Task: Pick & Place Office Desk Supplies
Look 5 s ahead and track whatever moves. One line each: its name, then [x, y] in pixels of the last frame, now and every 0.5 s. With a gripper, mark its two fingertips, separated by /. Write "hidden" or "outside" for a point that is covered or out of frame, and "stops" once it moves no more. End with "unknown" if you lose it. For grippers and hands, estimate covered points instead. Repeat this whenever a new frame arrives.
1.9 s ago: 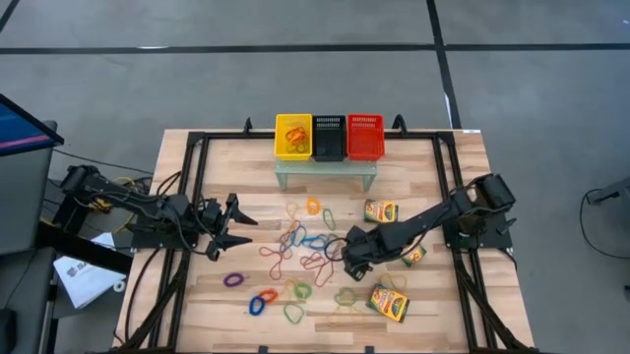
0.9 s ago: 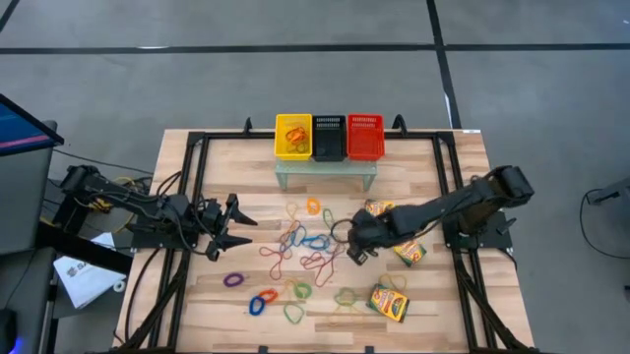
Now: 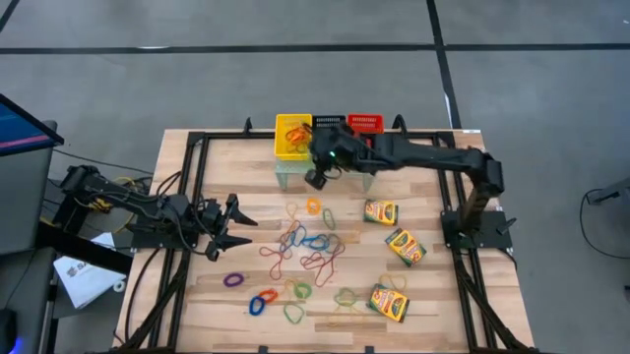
green rubber band: [304, 144] hidden hidden hidden hidden hidden hidden [290, 134] stops
robot's left gripper: [257, 225]/[251, 241] [257, 225]/[251, 241] [257, 225]/[251, 240] [257, 225]/[251, 240] [257, 224]/[251, 240] [257, 224]/[251, 240] [256, 224]/[251, 240] [256, 224]/[251, 240] [255, 222]/[249, 238] [264, 210]/[263, 226] [285, 203]/[287, 218]
robot's right gripper: [311, 150]/[311, 150] [292, 123]/[292, 123] [292, 111]/[292, 111] [292, 112]/[292, 112] [295, 115]/[295, 115] [295, 123]/[299, 116] [296, 120]/[304, 107] [339, 146]/[346, 135] [391, 143]/[396, 136] [382, 168]/[386, 161] [380, 167]/[384, 160]

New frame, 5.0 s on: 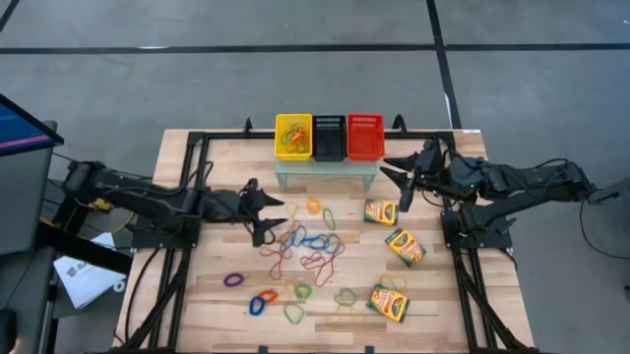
thin yellow rubber band: [291, 211] [291, 211] hidden hidden hidden [291, 211] [291, 211] hidden hidden [298, 182] [297, 161]
robot's left gripper: [285, 203]/[287, 218] [297, 219]/[297, 236] [294, 208]/[297, 225] [292, 212]/[294, 222] [294, 217]/[294, 217] [288, 202]/[289, 202] [292, 203]/[293, 214] [290, 205]/[292, 217] [290, 210]/[290, 210] [296, 191]/[296, 191] [290, 128]/[290, 128]
robot's right gripper: [380, 167]/[384, 160] [380, 175]/[382, 168] [379, 180]/[381, 173] [380, 182]/[382, 174] [380, 182]/[382, 174] [380, 182]/[382, 175] [380, 187]/[382, 179] stops

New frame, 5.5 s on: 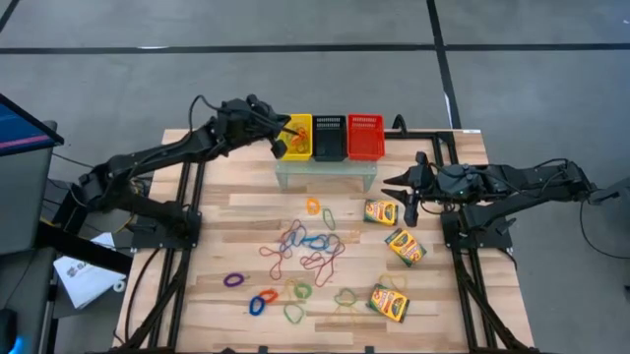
long red rubber band: [274, 260] [274, 260] [274, 260] [274, 260] [274, 260] [279, 250] [285, 217] [288, 150] [292, 131] [294, 134] [294, 136]
robot's left gripper: [290, 118]/[291, 119] [276, 143]/[281, 156] [266, 227]/[265, 244] [272, 243]/[271, 258] [273, 250]/[272, 259] [273, 250]/[273, 250] [291, 206]/[291, 206] [284, 128]/[284, 128] [286, 121]/[286, 121] [285, 116]/[289, 122] [294, 172]/[297, 187]

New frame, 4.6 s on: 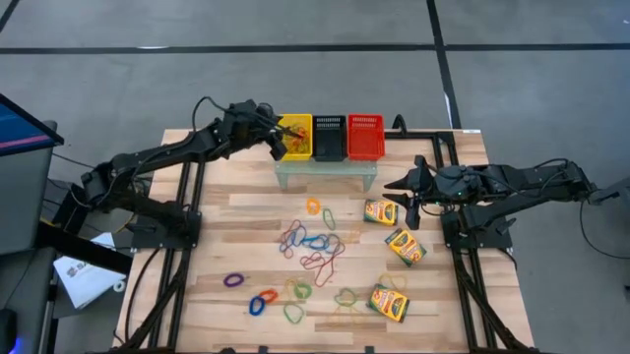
long red rubber band: [289, 238] [289, 238] [289, 238] [289, 238] [289, 238] [290, 237] [293, 195] [297, 128] [300, 130] stops
robot's left gripper: [283, 119]/[289, 128] [295, 193]/[298, 208] [283, 227]/[287, 241] [287, 216]/[293, 227] [291, 218]/[295, 229] [291, 224]/[291, 224] [300, 190]/[300, 190] [290, 114]/[290, 114] [296, 117]/[296, 117] [288, 120]/[295, 129] [288, 120]/[299, 136]

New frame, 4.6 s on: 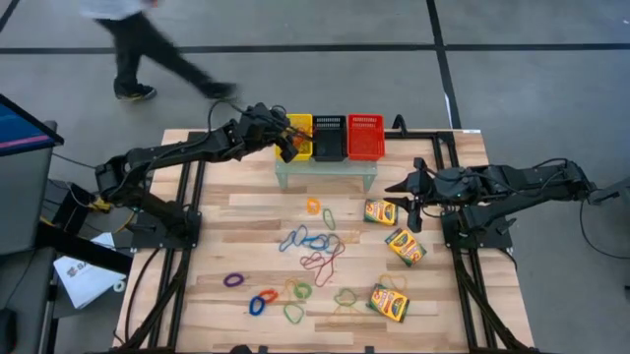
robot's left gripper: [289, 120]/[297, 131] [288, 122]/[298, 139] [300, 168]/[304, 190] [297, 219]/[297, 241] [292, 234]/[291, 254] [293, 238]/[295, 257] [301, 218]/[305, 237] [299, 223]/[302, 241] [298, 221]/[301, 235] [298, 223]/[301, 236] [300, 224]/[300, 224]

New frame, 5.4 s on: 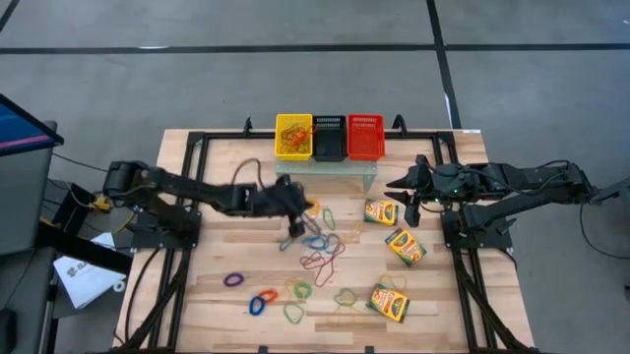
thin blue rubber band: [308, 213] [306, 148] [301, 143] [296, 139] stops
thin blue rubber band: [287, 241] [287, 241] [287, 241] [287, 241] [287, 241] [287, 241] hidden hidden hidden [295, 215] [297, 168]
robot's left gripper: [313, 203]/[313, 203] [307, 144]/[307, 144] [296, 125]/[298, 128] [289, 132]/[297, 147] [291, 211]/[296, 227] [290, 218]/[296, 234] [289, 224]/[295, 238] [285, 237]/[289, 247] [288, 243]/[288, 243] [294, 219]/[294, 219] [292, 146]/[292, 146]

